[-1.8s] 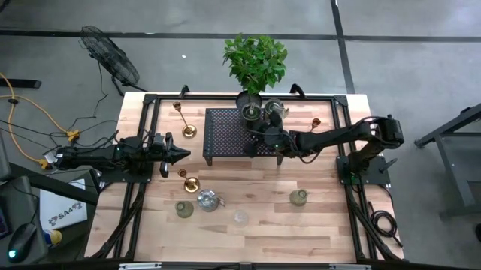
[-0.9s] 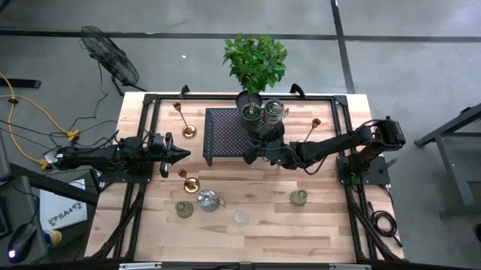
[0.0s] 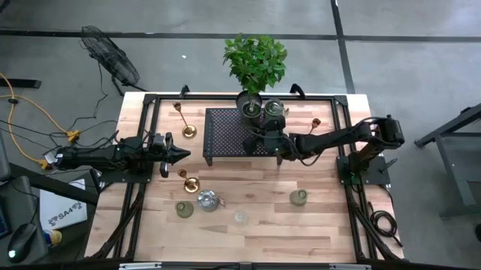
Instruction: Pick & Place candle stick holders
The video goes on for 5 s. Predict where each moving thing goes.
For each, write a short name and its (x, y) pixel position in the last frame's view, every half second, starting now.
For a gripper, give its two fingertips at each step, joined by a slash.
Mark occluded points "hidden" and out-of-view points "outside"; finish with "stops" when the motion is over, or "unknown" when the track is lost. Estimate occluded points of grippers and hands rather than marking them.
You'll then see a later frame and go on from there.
robot's right gripper: (250, 124)/(250, 124) (241, 155)/(241, 155) (256, 170)/(256, 169) (282, 164)/(284, 163) (293, 155)/(299, 149) (297, 156)/(304, 151) (303, 138)/(312, 134) (302, 132)/(311, 128) (305, 130)/(308, 128) (307, 129)/(307, 128) (308, 127)/(308, 127)

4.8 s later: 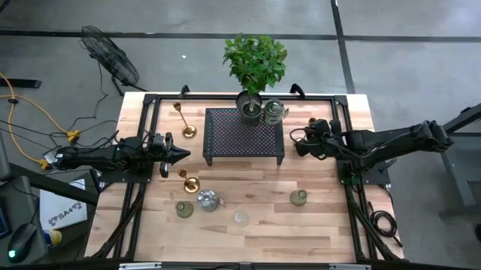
tall gold candlestick holder: (305, 136) (303, 132) (298, 129) (279, 128) (273, 124) (272, 123) (270, 121) (267, 121) stops
robot's right gripper: (305, 128)/(305, 128) (308, 126)/(308, 126) (297, 123)/(297, 123) (276, 124)/(276, 124) (270, 119)/(271, 119) (270, 116)/(271, 116) (267, 116)/(267, 116) (265, 114)/(266, 114) stops

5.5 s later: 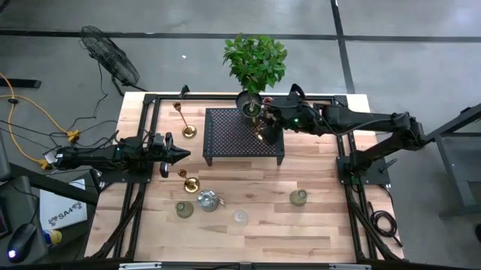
robot's left gripper: (190, 153)/(190, 153) (190, 153)/(190, 153) (190, 152)/(190, 153) (190, 149)/(190, 149) (190, 152)/(190, 152) (178, 129)/(178, 137) (197, 138)/(195, 152) (201, 148)/(197, 162) (203, 150)/(200, 164) (211, 169)/(206, 182) (212, 181)/(209, 194)
robot's right gripper: (262, 117)/(267, 111) (287, 123)/(294, 112) (301, 134)/(305, 122) (308, 121)/(315, 109) (309, 119)/(316, 107) (308, 125)/(313, 113) (312, 133)/(318, 123) (307, 138)/(313, 128) (306, 159)/(307, 147) stops

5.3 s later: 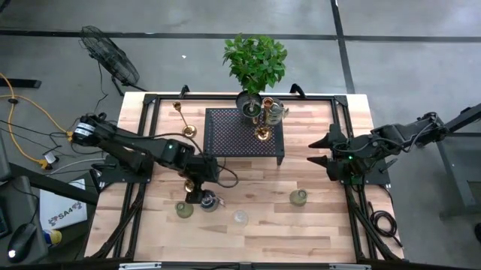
robot's left gripper: (212, 179)/(209, 197) (208, 183)/(205, 205) (209, 186)/(206, 207) (209, 189)/(205, 210) (211, 190)/(207, 211) (212, 191)/(208, 211) (210, 192)/(207, 209) (211, 192)/(211, 210) (215, 174)/(220, 192) (214, 149)/(222, 166) (213, 125)/(225, 139)

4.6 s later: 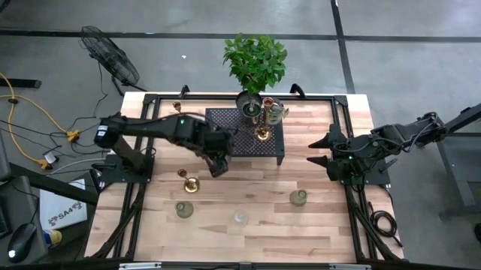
robot's left gripper: (215, 145)/(223, 161) (213, 122)/(224, 135) (215, 112)/(229, 122) (217, 109)/(232, 118) (217, 109)/(232, 119) (217, 110)/(233, 120) (217, 108)/(233, 118) (218, 101)/(233, 113) (207, 99)/(220, 116) (186, 124)/(198, 142) (171, 135)/(184, 152)

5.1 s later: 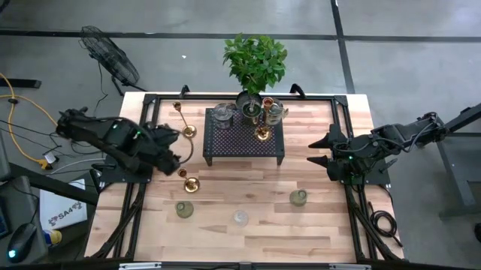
short gold candlestick holder: (189, 181) (189, 181) (189, 181) (189, 181) (189, 181) (189, 181) (189, 181) (189, 180) (187, 180) (186, 177) (187, 168)
robot's left gripper: (168, 139)/(180, 157) (170, 158)/(175, 177) (179, 169)/(183, 187) (185, 166)/(190, 184) (186, 169)/(189, 181) (187, 170)/(189, 179) (187, 172)/(188, 178) (187, 174)/(188, 177) (187, 176)/(187, 176) (182, 171)/(182, 171) (185, 160)/(185, 160)

